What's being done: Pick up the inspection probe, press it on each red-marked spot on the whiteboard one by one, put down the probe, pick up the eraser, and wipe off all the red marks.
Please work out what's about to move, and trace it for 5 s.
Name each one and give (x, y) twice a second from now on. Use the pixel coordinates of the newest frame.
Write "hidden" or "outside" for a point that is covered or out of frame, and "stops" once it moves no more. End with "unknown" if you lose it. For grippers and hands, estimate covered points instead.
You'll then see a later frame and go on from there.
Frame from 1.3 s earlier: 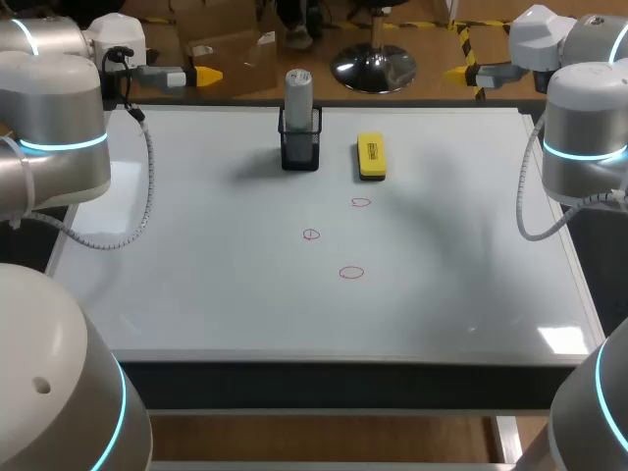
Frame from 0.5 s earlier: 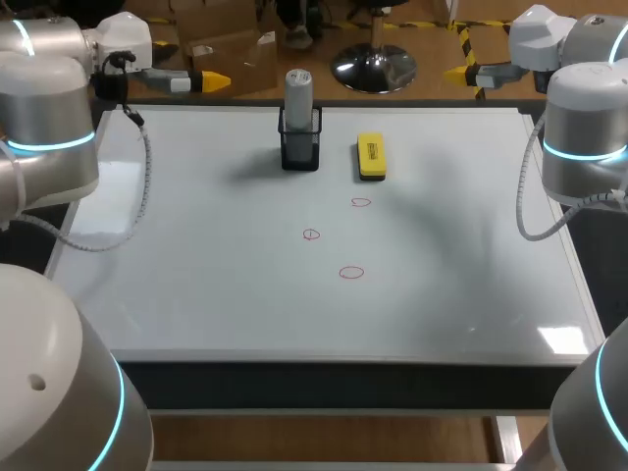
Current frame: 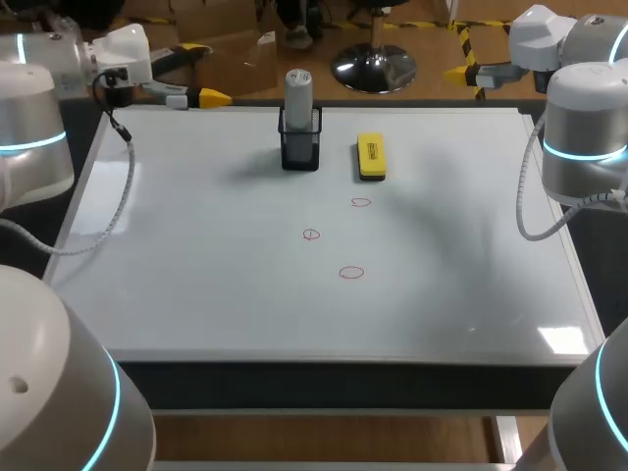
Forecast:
gray cylindrical inspection probe: (299, 115) (299, 115) (299, 115) (299, 115) (299, 115) (299, 115) (298, 112) (296, 103) (297, 86) (291, 59) (252, 58)
robot's left gripper: (218, 71) (251, 77) (276, 77) (294, 86) (309, 91) (310, 93) (309, 94) (306, 79) (309, 62) (303, 32) (264, 22)

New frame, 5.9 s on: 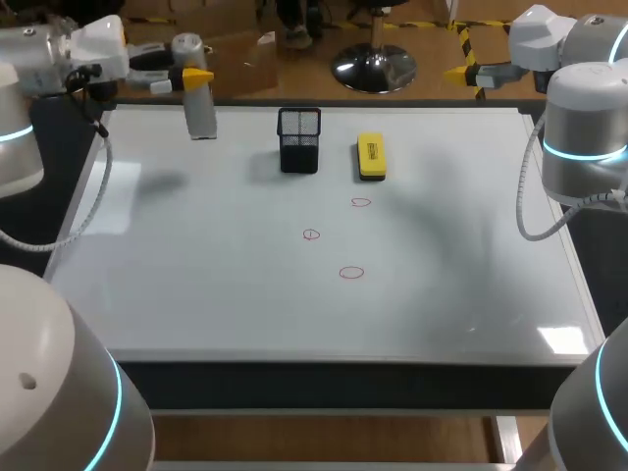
robot's right gripper: (476, 53) (476, 53) (462, 73) (440, 91) (428, 84) (428, 79) (416, 96) (404, 110) (390, 124) (383, 136) (378, 144)

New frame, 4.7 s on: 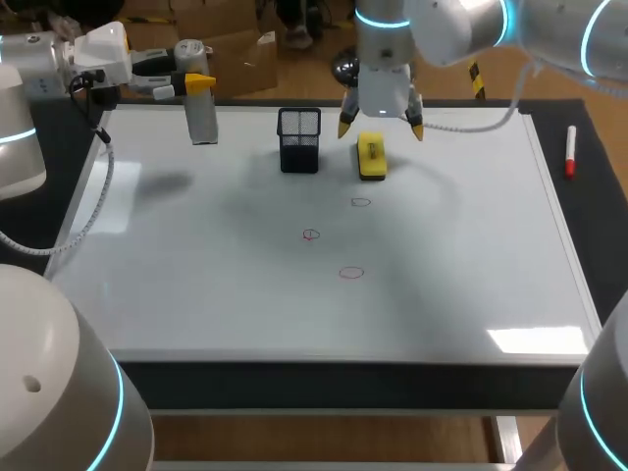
gray cylindrical inspection probe: (197, 91) (197, 91) (197, 91) (197, 91) (197, 91) (197, 91) (197, 91) (197, 91) (197, 91) (212, 109) (237, 136)
yellow whiteboard eraser: (372, 156) (372, 156) (372, 156) (384, 151) (413, 138) (450, 141) (473, 157) stops
robot's left gripper: (204, 66) (204, 66) (204, 66) (204, 66) (204, 65) (204, 66) (204, 66) (204, 66) (204, 66) (216, 77) (249, 119)
robot's right gripper: (381, 138) (377, 148) (376, 154) (377, 152) (414, 136) (453, 137) (476, 153) stops

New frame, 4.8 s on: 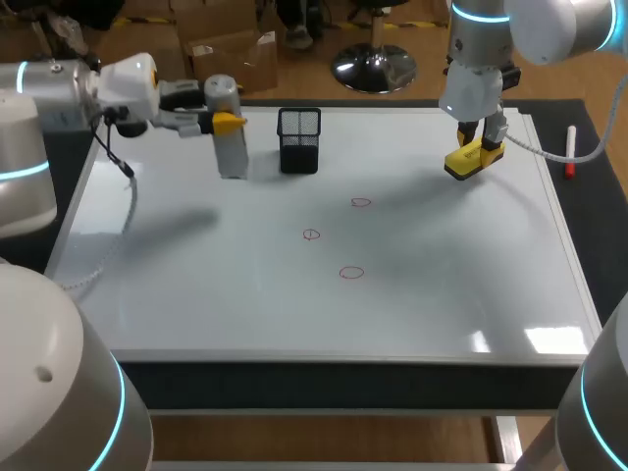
gray cylindrical inspection probe: (227, 127) (253, 149) (280, 172) (296, 183) (304, 187) (308, 190) (310, 190) (295, 188) (269, 184) (220, 195) (182, 207)
robot's left gripper: (235, 102) (269, 145) (293, 157) (310, 158) (316, 163) (319, 166) (321, 167) (315, 159) (279, 157) (227, 168) (174, 186)

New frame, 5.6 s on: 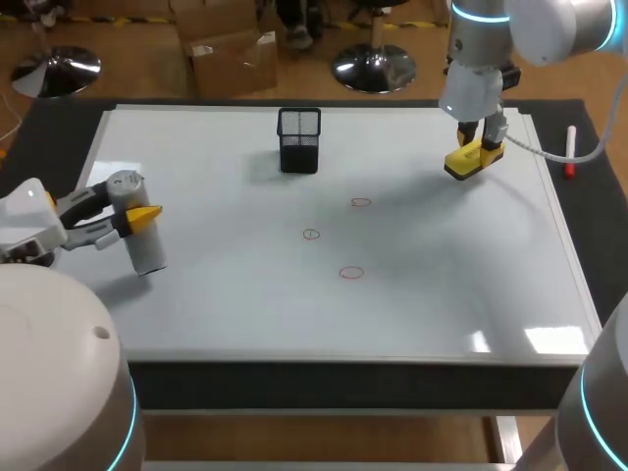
yellow whiteboard eraser: (474, 157) (474, 157) (419, 168) (361, 181) (320, 195) (314, 197) (307, 205) (293, 216) (294, 222) (305, 225) (316, 228)
robot's right gripper: (477, 154) (477, 154) (423, 165) (361, 178) (320, 192) (317, 194) (315, 200) (295, 215) (288, 220) (298, 223) (319, 228)

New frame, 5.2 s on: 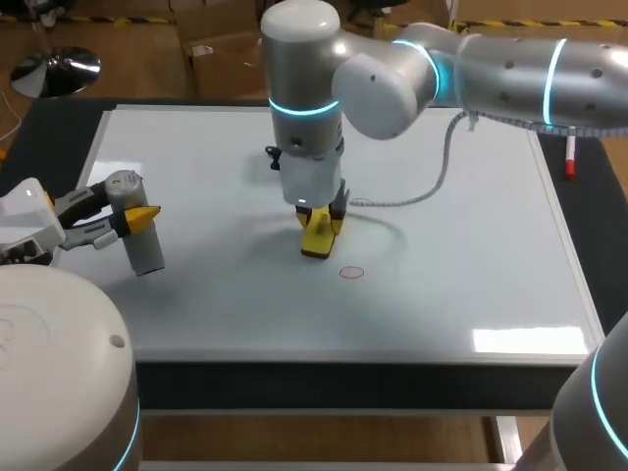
gray cylindrical inspection probe: (135, 222) (135, 222) (135, 222) (135, 222) (135, 222) (135, 222) (144, 214) (191, 180) (257, 158) (307, 160) (347, 161)
yellow whiteboard eraser: (321, 230) (359, 225) (397, 220) (436, 215) (469, 221) (480, 225) stops
robot's left gripper: (139, 193) (139, 193) (139, 193) (139, 193) (139, 193) (139, 193) (142, 189) (195, 150) (270, 129) (332, 131) (366, 137)
robot's right gripper: (323, 226) (335, 196) (382, 197) (440, 214) (480, 222) (484, 223) stops

